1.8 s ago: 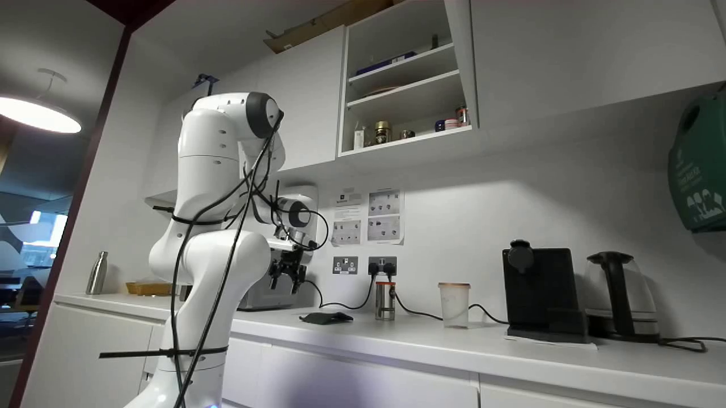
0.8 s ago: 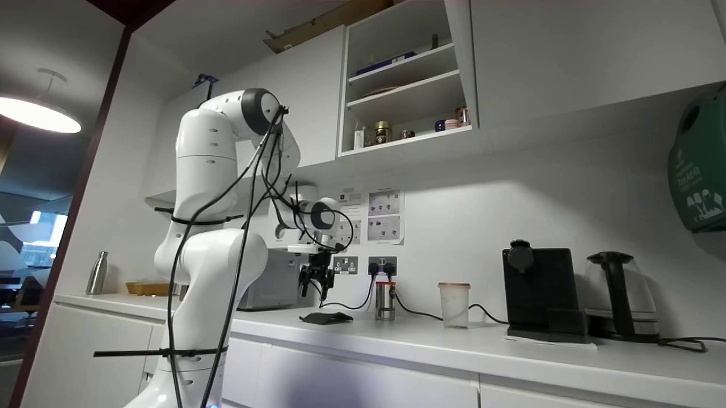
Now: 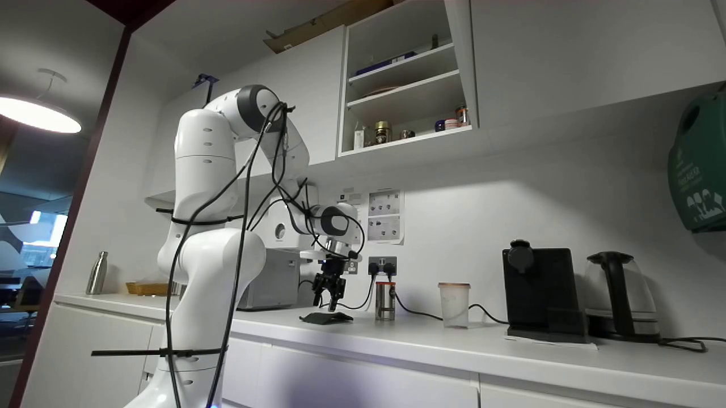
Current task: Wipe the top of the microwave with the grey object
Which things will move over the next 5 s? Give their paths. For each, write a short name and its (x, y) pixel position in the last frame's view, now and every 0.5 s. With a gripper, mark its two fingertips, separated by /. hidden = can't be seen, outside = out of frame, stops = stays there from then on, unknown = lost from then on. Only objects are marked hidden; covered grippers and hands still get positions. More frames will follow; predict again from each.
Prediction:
dark grey cloth: (326, 318) (326, 318) (326, 318) (326, 318) (326, 318) (325, 316) (323, 314) (322, 312) (320, 306) (317, 287) (314, 268)
gripper: (332, 312)/(316, 307) (326, 311)/(314, 303) (331, 314)/(319, 304) (335, 314)/(322, 304) (333, 319)/(320, 308) (329, 317)/(317, 306) (319, 312)/(315, 307) (316, 308)/(316, 308) (315, 303)/(315, 303) (311, 280)/(310, 280) (307, 262)/(307, 262)

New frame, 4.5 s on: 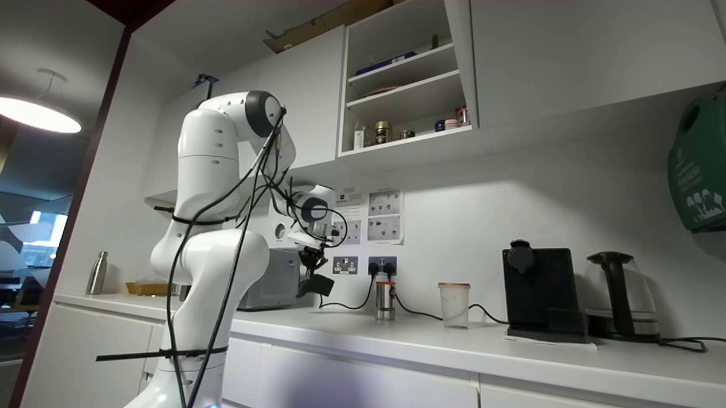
dark grey cloth: (316, 286) (314, 267) (306, 252) (296, 240) (286, 235) (268, 238) hidden (275, 248) (273, 248) (271, 247) hidden
gripper: (310, 279)/(310, 279) (308, 261)/(307, 261) (302, 245)/(301, 245) (293, 232)/(293, 232) (284, 227)/(284, 227) (266, 232)/(266, 232) (260, 243)/(260, 243) (277, 249)/(277, 249) (286, 252)/(286, 252) (276, 243)/(276, 243) (271, 245)/(270, 245)

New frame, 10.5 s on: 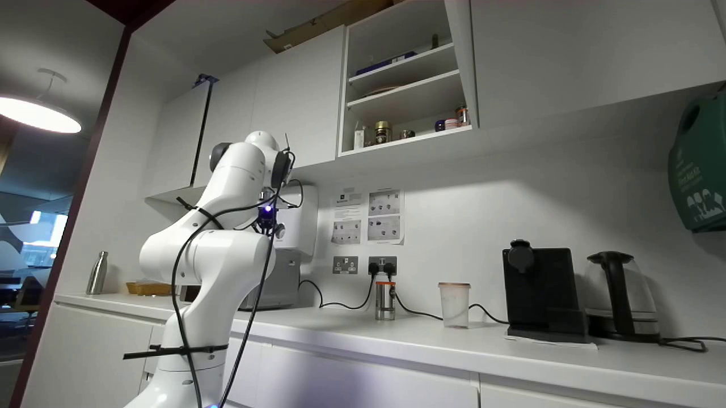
gripper: (265, 247)/(265, 247) (269, 248)/(261, 247) (276, 245)/(257, 244) (279, 243)/(258, 242) (276, 241)/(255, 240) (267, 243)/(246, 242) (261, 245)/(246, 244) (258, 247)/(255, 247) (269, 248)/(269, 248) (284, 251)/(284, 251) (280, 251)/(280, 251)

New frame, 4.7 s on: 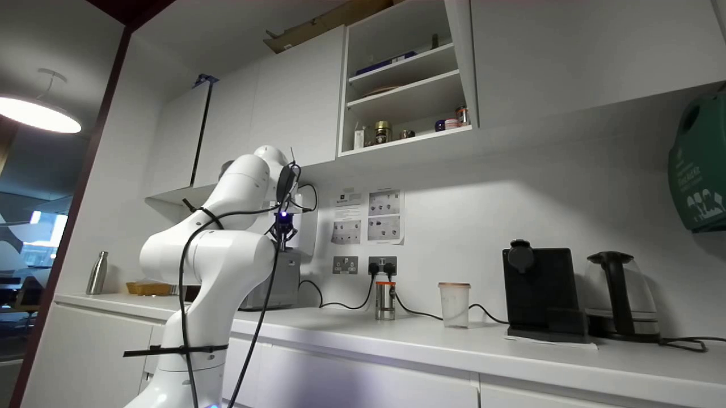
gripper: (283, 251)/(283, 251) (279, 250)/(279, 250) (270, 247)/(270, 247) (253, 247)/(253, 247) (253, 247)/(252, 247) (265, 248)/(264, 248) (274, 249)/(274, 249) (288, 251)/(288, 252) (288, 251)/(287, 251) (286, 244)/(285, 244) (292, 238)/(291, 238)

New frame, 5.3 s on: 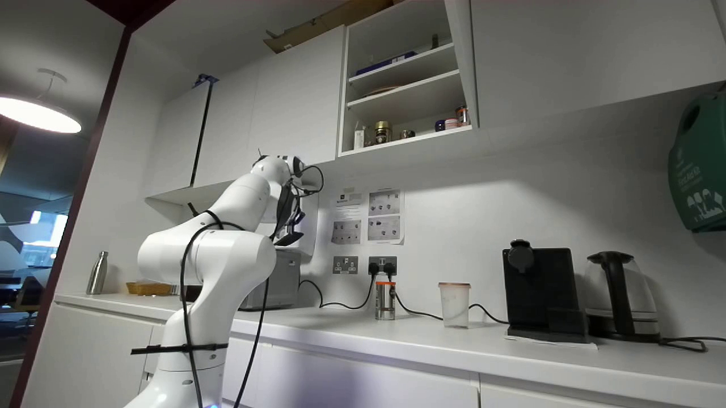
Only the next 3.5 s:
dark grey cloth: (288, 239) (288, 237) (288, 236) (285, 290) (301, 302) (312, 305) stops
gripper: (292, 235)/(291, 235) (288, 230)/(288, 230) (288, 227)/(287, 227) (290, 226)/(285, 226) stops

